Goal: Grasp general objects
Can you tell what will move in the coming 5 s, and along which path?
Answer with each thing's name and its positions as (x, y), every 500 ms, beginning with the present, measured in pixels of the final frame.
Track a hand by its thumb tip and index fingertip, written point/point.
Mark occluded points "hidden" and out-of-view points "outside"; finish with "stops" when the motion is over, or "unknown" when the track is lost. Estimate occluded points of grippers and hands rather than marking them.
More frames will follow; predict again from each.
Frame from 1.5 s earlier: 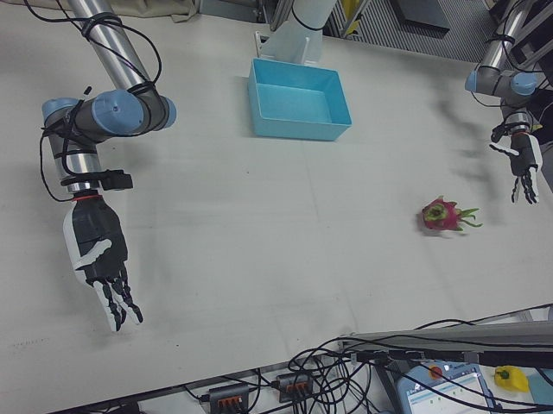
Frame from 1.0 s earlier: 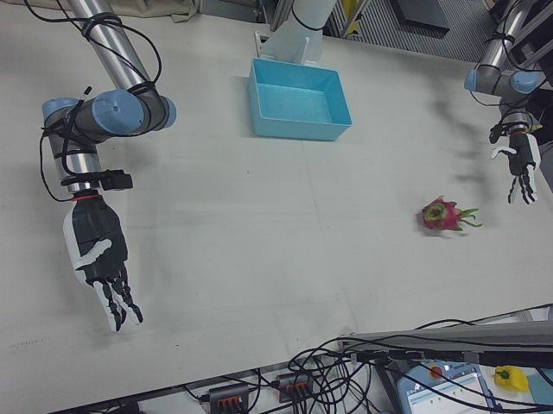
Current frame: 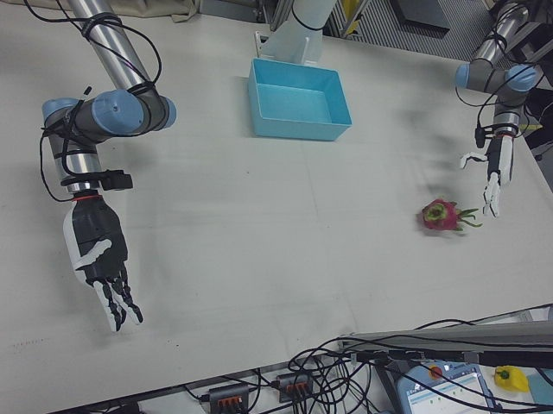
right robot hand: (461, 166)/(485, 210) (449, 170)/(472, 212) (437, 174)/(459, 214) (424, 177)/(447, 216) (420, 182)/(445, 226) (419, 186)/(444, 231) (419, 191)/(442, 234) (419, 196)/(440, 237) (420, 199)/(435, 236) (421, 200)/(428, 233) (423, 198)/(428, 220)

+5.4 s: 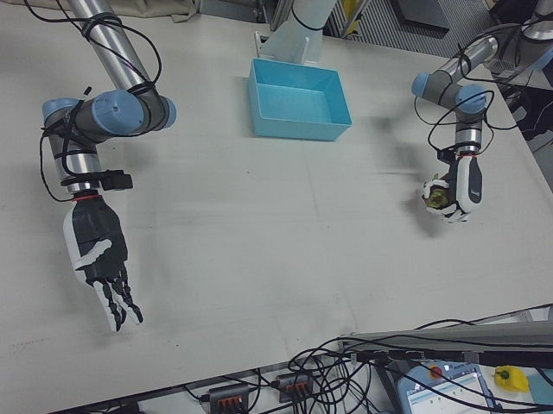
pink dragon fruit: (446, 198) (437, 184) (417, 160) (394, 133) (378, 110) (368, 89) (358, 68) (344, 65) (325, 80) (307, 96) (300, 100)
right robot hand: (425, 197)/(428, 209) (417, 182)/(419, 195) (399, 152)/(398, 166) (379, 118)/(373, 133) (366, 87)/(357, 102) (358, 61)/(347, 74) (351, 34)/(338, 46) (345, 22)/(330, 30) (341, 24)/(325, 27) (336, 26)/(319, 24) (347, 62)/(335, 66)

